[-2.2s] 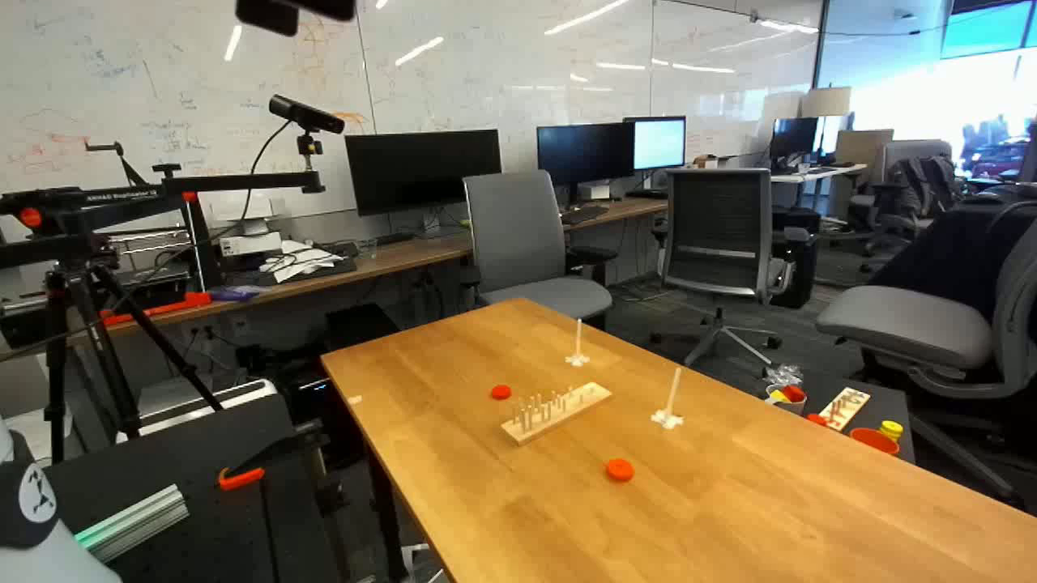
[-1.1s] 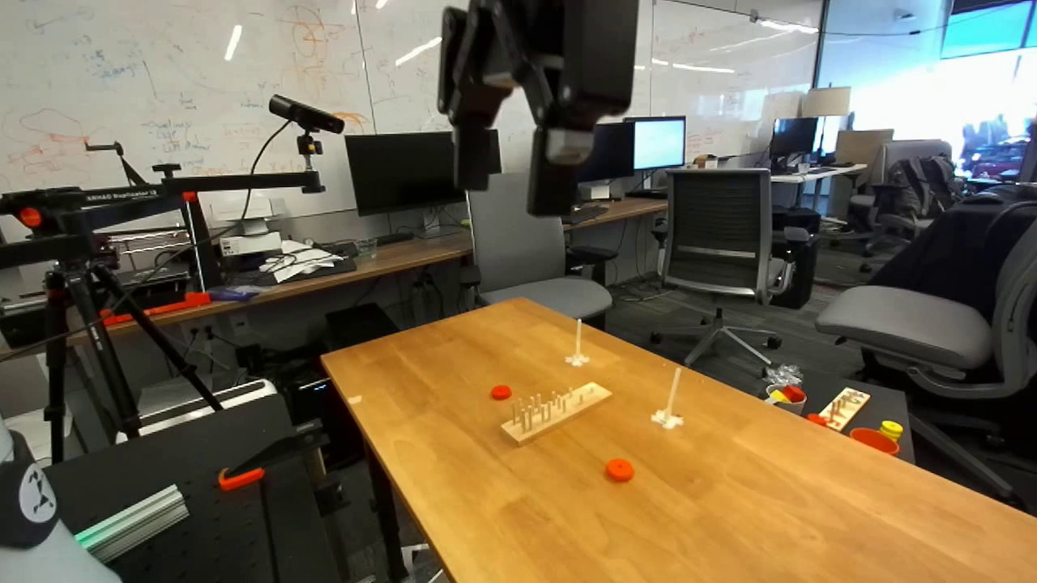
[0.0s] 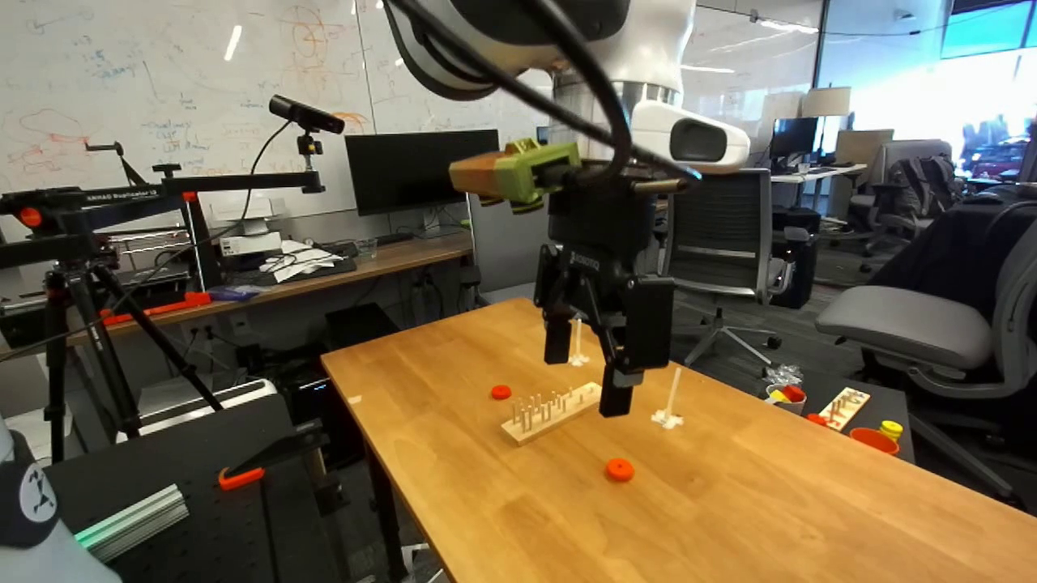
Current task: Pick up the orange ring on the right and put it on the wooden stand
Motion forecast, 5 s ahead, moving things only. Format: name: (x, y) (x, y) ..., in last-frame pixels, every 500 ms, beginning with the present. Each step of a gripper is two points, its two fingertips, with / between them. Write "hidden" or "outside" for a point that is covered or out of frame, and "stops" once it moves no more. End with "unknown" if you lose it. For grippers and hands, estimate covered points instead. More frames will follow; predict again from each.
orange ring: (619, 470) (619, 470) (619, 470) (619, 470) (619, 470) (618, 469) (615, 466) (612, 462) (603, 446) (587, 400) (578, 392)
gripper: (615, 416)/(559, 368) (605, 456)/(568, 411) (643, 476)/(608, 434) (636, 482)/(606, 440) (628, 490)/(600, 447) (631, 490)/(603, 448) (628, 492)/(604, 456) (627, 485)/(614, 466) (609, 459)/(596, 443) (594, 410)/(581, 396) (589, 398)/(575, 386)

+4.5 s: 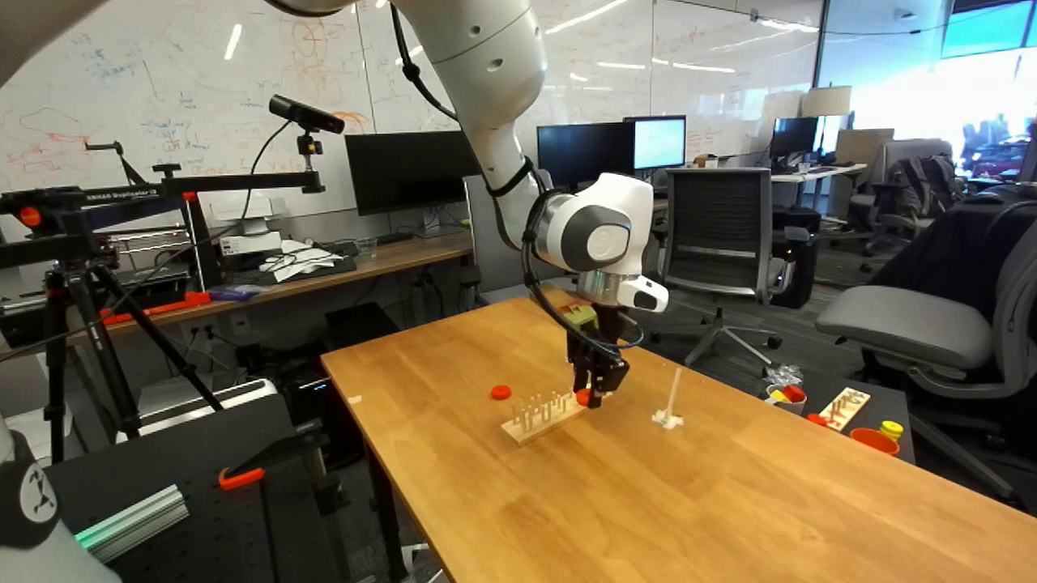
gripper: (594, 408)/(581, 395) (588, 398)/(574, 386) (577, 395)/(564, 383) (584, 391)/(570, 380) (593, 390)/(578, 380) (585, 409)/(571, 398) (584, 404)/(570, 394) (590, 393)/(575, 384) stops

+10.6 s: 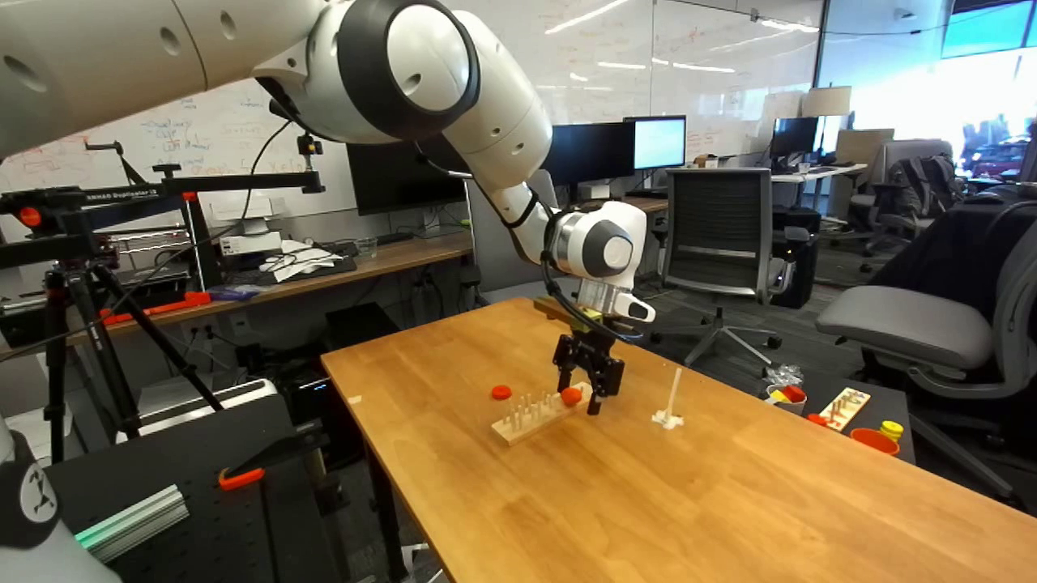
gripper: (593, 414)/(564, 395) (585, 413)/(569, 403) (585, 414)/(570, 404) (585, 414)/(570, 404) (588, 405)/(572, 395) (587, 404)/(572, 395) (592, 408)/(566, 390) (596, 400)/(565, 380) (607, 346)/(574, 330) (620, 298)/(585, 285) (622, 269)/(587, 258)

